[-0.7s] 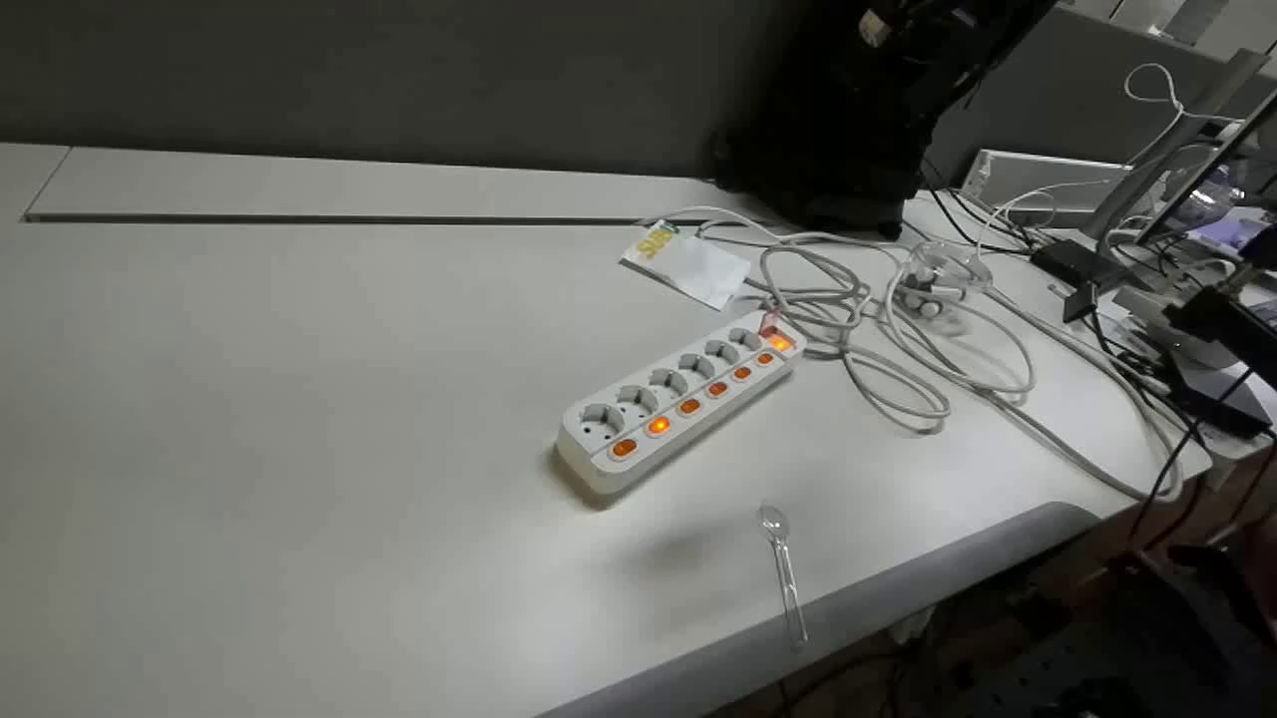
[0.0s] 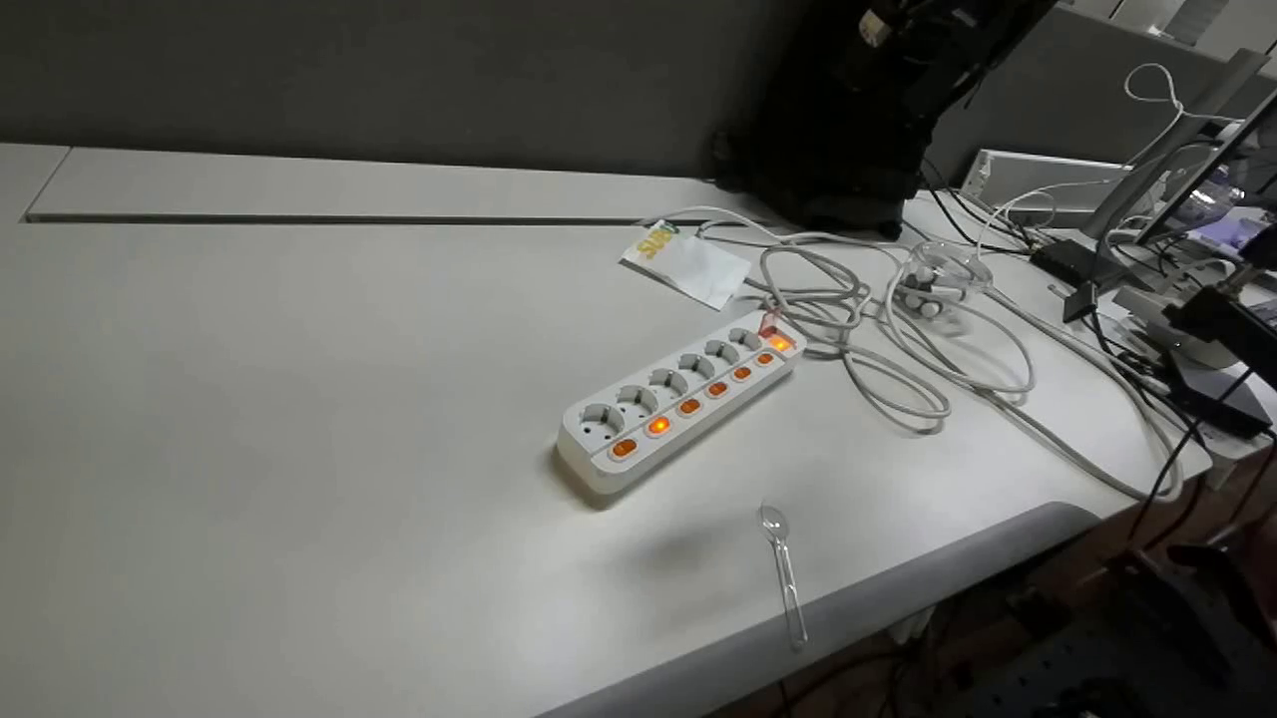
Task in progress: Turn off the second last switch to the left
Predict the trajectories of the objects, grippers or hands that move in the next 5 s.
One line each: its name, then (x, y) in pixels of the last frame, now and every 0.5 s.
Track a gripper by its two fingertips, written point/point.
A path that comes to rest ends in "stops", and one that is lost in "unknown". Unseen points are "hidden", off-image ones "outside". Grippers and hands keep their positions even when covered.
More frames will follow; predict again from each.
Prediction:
black robot gripper: (870, 74)/(824, 58) (831, 108)/(801, 95) (785, 156)/(770, 148) (741, 280)/(733, 274) (729, 332)/(721, 326) (721, 354)/(713, 348) (714, 386)/(706, 380) (701, 422)/(693, 416) (686, 430)/(678, 424) (680, 421)/(672, 415) (672, 423)/(664, 417)

